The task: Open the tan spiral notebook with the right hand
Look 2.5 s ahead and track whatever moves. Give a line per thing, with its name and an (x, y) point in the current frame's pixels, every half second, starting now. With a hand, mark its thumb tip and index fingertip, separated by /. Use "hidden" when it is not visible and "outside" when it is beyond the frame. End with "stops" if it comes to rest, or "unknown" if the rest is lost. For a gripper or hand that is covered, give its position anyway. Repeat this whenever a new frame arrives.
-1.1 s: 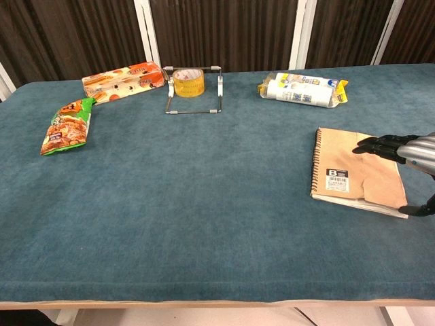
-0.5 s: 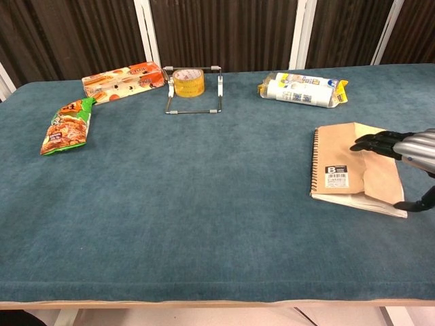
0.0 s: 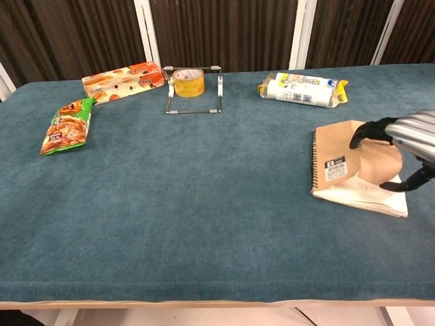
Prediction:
tan spiral notebook: (357, 168) (349, 163) (342, 166) (327, 162) (321, 159) (320, 159)
five-fingered robot hand: (380, 186)/(351, 147) (343, 153)/(319, 119) (295, 147)/(275, 118) (284, 151)/(255, 105) (291, 124)/(267, 64) outside

